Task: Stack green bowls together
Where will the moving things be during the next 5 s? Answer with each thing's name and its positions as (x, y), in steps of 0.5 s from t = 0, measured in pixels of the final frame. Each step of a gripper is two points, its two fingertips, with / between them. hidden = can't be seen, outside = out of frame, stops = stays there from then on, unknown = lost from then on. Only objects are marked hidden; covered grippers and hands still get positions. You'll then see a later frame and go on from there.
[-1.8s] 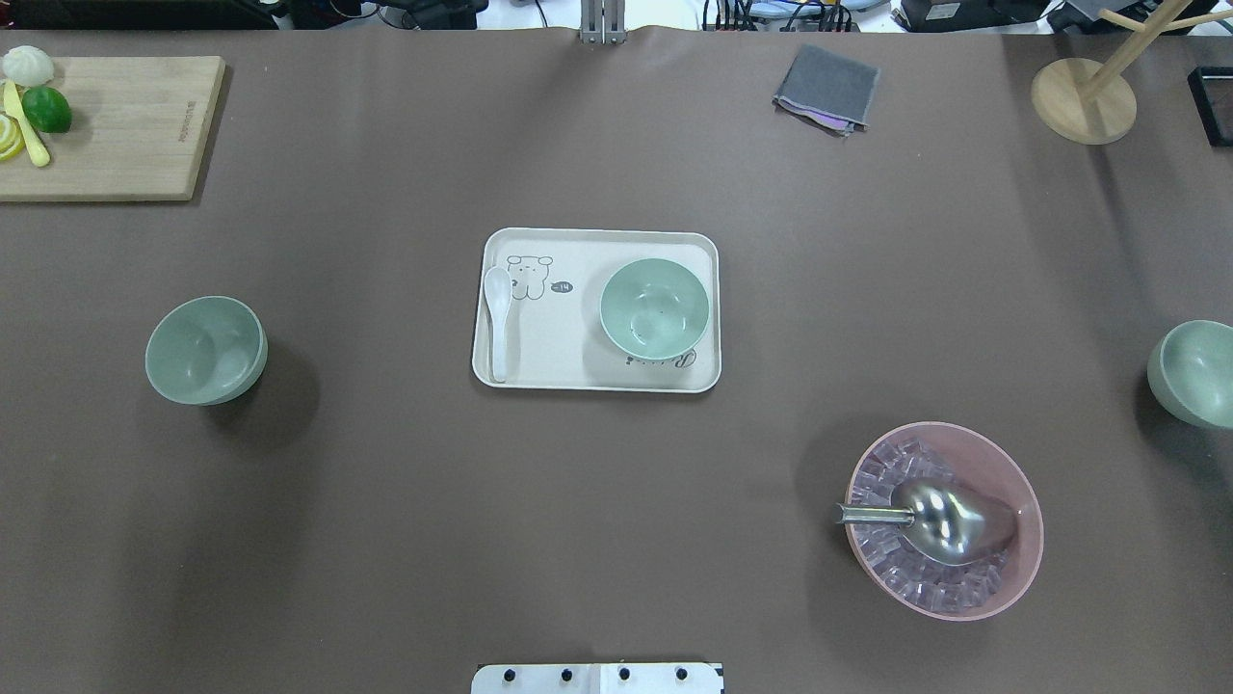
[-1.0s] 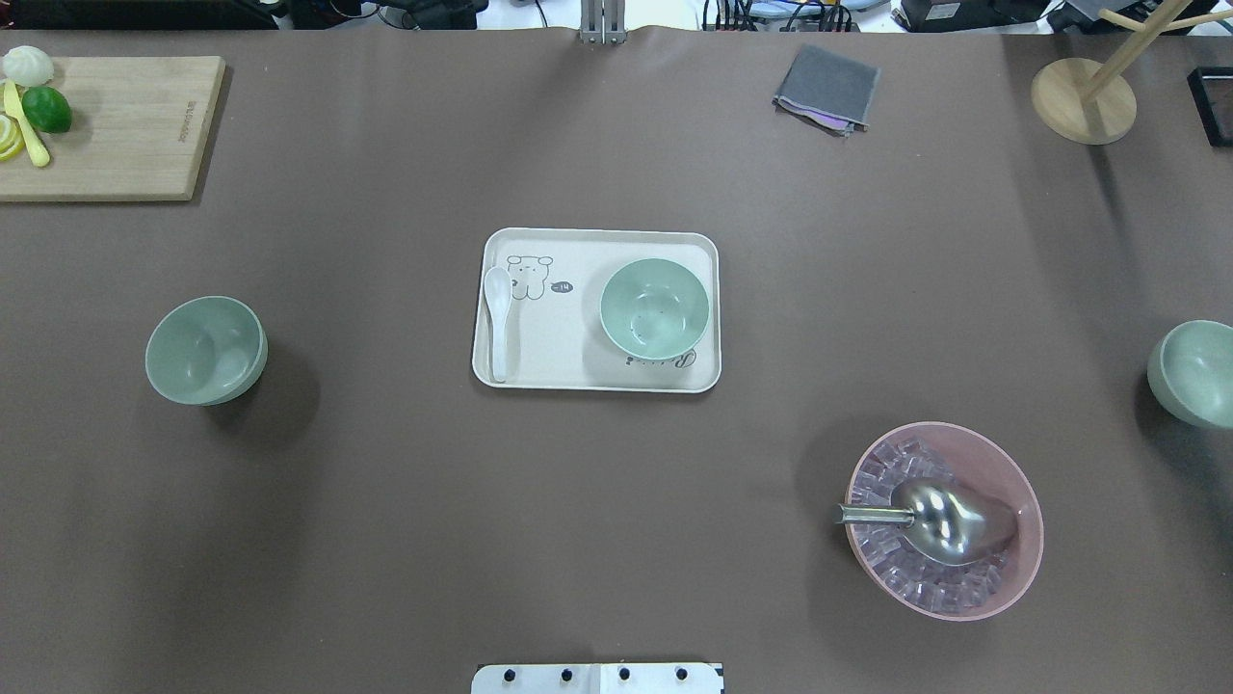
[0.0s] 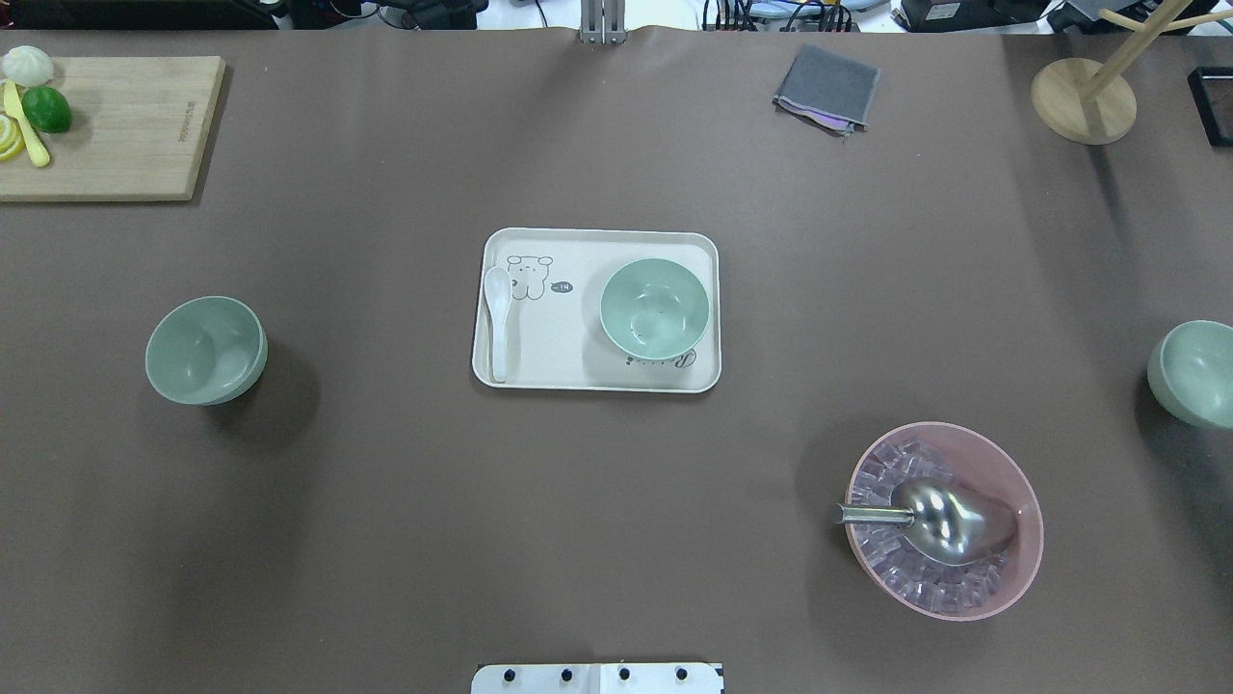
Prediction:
green bowl: (206, 351) (206, 351) (206, 351) (206, 351) (206, 351) (206, 351) (206, 351) (206, 351) (208, 352) (215, 351) (238, 335)
robot's left gripper: outside outside outside outside outside/(70, 295) (56, 321)/(128, 318) (93, 339)/(164, 340) (109, 348)/(178, 350) (132, 350)/(186, 352) (166, 351)/(168, 351) (180, 341)/(183, 341)
robot's right gripper: outside outside outside (1185, 261)/outside (1174, 264)/outside stops

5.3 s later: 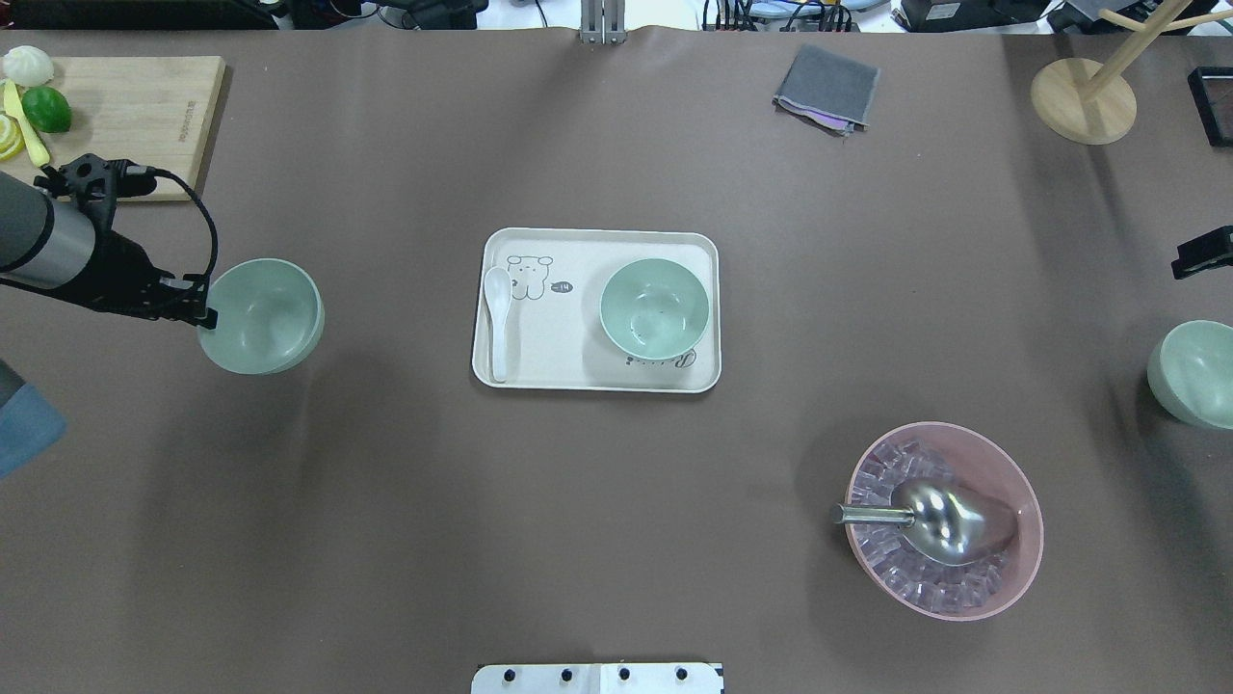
green bowl: (260, 316) (377, 308) (494, 299) (582, 290) (620, 283) (648, 277) (657, 276) (659, 281) (657, 288) stops
robot's left gripper: (209, 322)/(211, 322) (318, 303)/(321, 303) (441, 317)/(444, 316) (521, 314)/(524, 313) (571, 295)/(574, 294) (598, 299)/(601, 297) (605, 302)/(608, 301) (607, 305)/(609, 304) (605, 310)/(608, 308) (606, 316)/(609, 315) (608, 320)/(611, 318)

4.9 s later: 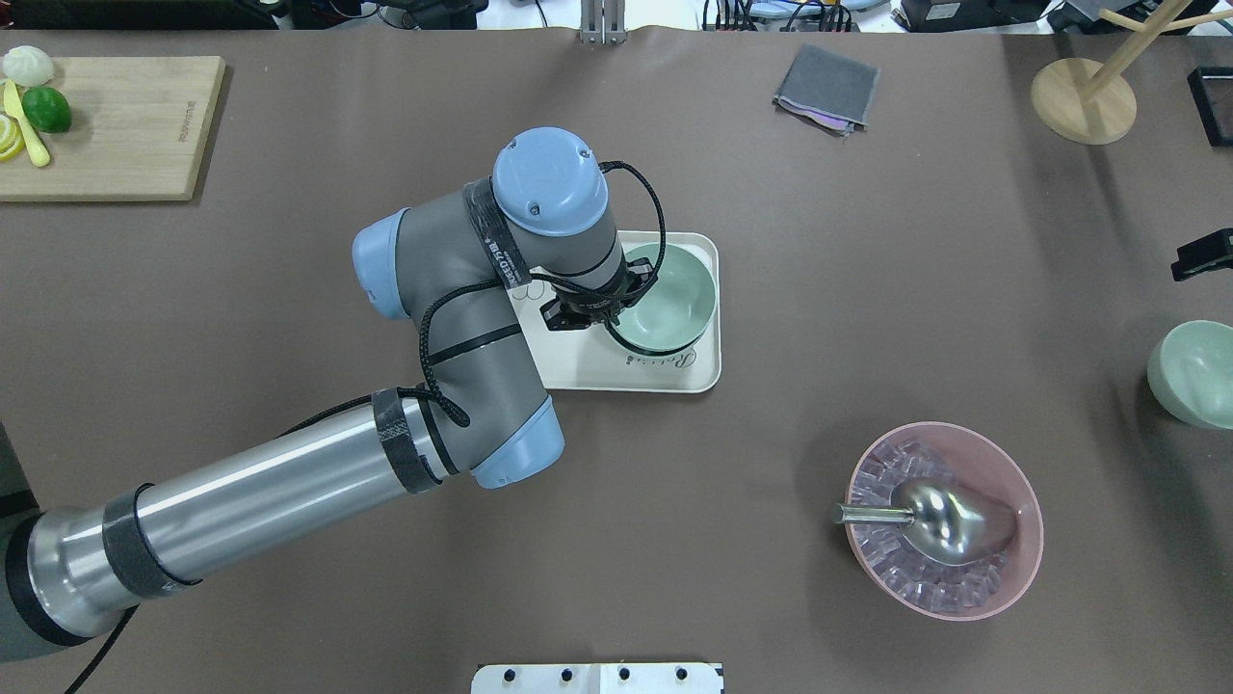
robot's left gripper: (608, 319)/(610, 318) (607, 320)/(610, 319) (604, 322)/(606, 321) (605, 322)/(607, 321) (605, 323)/(608, 322) (605, 323)/(608, 322) (606, 323)/(609, 321) (590, 328)/(630, 309) (573, 325)/(642, 294) (413, 326)/(490, 309) (214, 279)/(293, 283)
robot's right gripper: (1178, 272)/outside (1177, 272)/outside (1177, 272)/outside (1177, 272)/outside (1177, 272)/outside (1177, 272)/outside (1178, 272)/outside (1177, 272)/outside (1178, 272)/outside (1188, 288)/outside (1219, 332)/outside

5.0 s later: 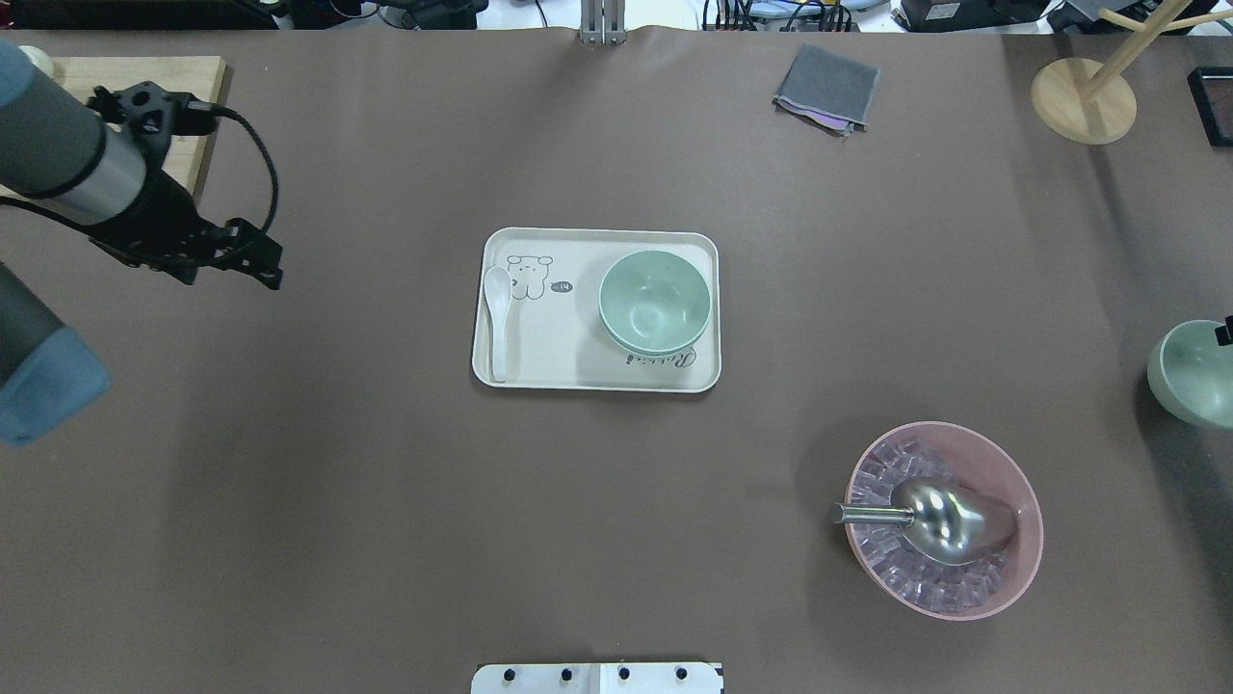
green bowl: (1204, 374) (1204, 374) (1204, 374) (1192, 367) (1149, 321) (1087, 255) (1011, 191) (872, 203) (769, 228) (701, 256) (677, 279)
robot's left gripper: (197, 276)/(275, 282) (87, 263)/(163, 278) (80, 263)/(156, 279) (79, 263)/(156, 279) (56, 250)/(133, 266) outside/(5, 245) outside outside outside stops
robot's right gripper: (1221, 337)/outside outside outside outside (1192, 320)/(1195, 320) (1131, 255)/(1134, 255) (1059, 202)/(1062, 203) (920, 212)/(924, 213) (817, 244)/(821, 245) (757, 270)/(761, 271) (731, 292)/(734, 293)

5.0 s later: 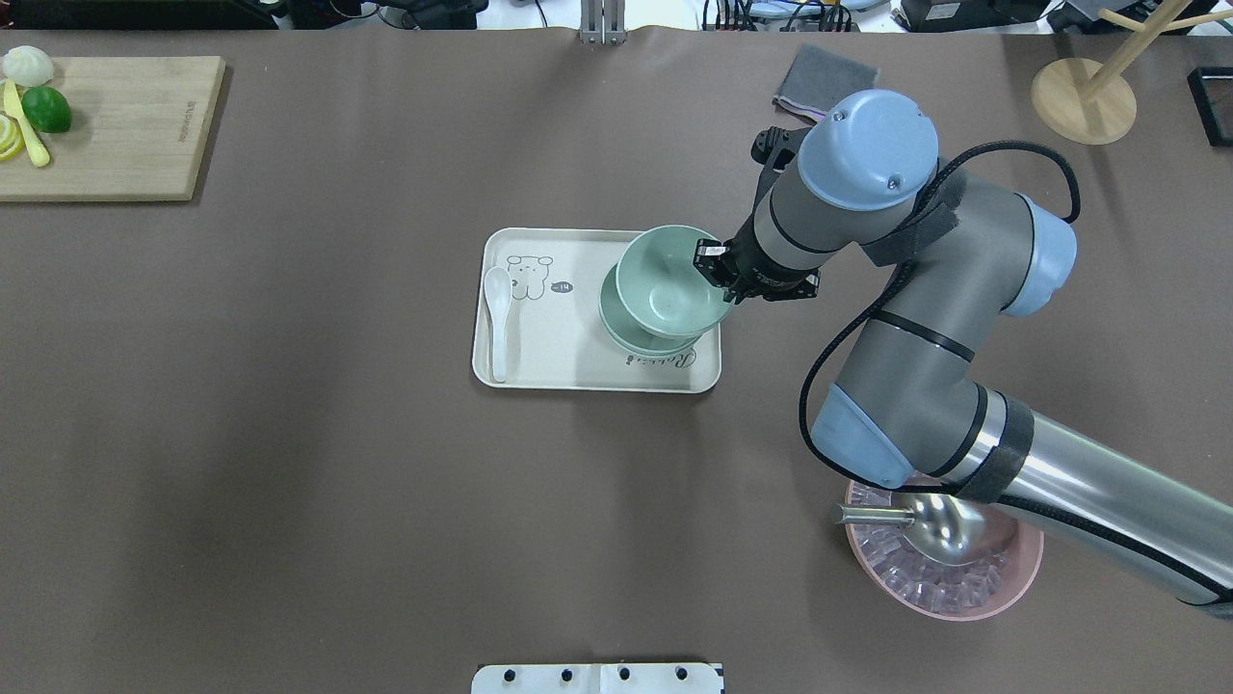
green bowl: (674, 281) (666, 284) (659, 284) (657, 280) (656, 282) (655, 287) stops
robot's right gripper: (730, 294)/(733, 294) (723, 298)/(726, 299) (714, 295)/(718, 296) (712, 291)/(716, 292) (710, 294)/(714, 294) (710, 296)/(713, 297) (711, 298)/(714, 298) (710, 301)/(713, 302) stops

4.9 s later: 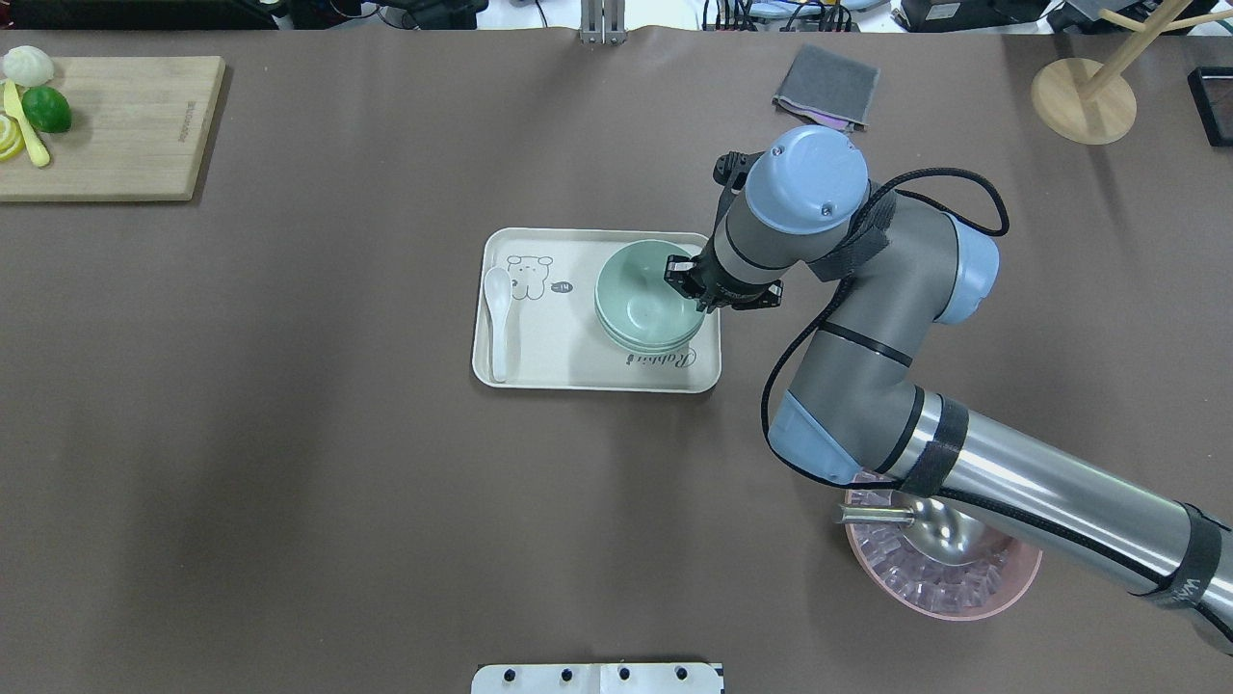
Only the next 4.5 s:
robot's right gripper: (703, 304)/(706, 304) (702, 303)/(705, 304) (688, 288)/(724, 296) (674, 285)/(743, 299) (718, 275)/(789, 286) (858, 249)/(930, 251) (1091, 263)/(1167, 251) outside outside outside

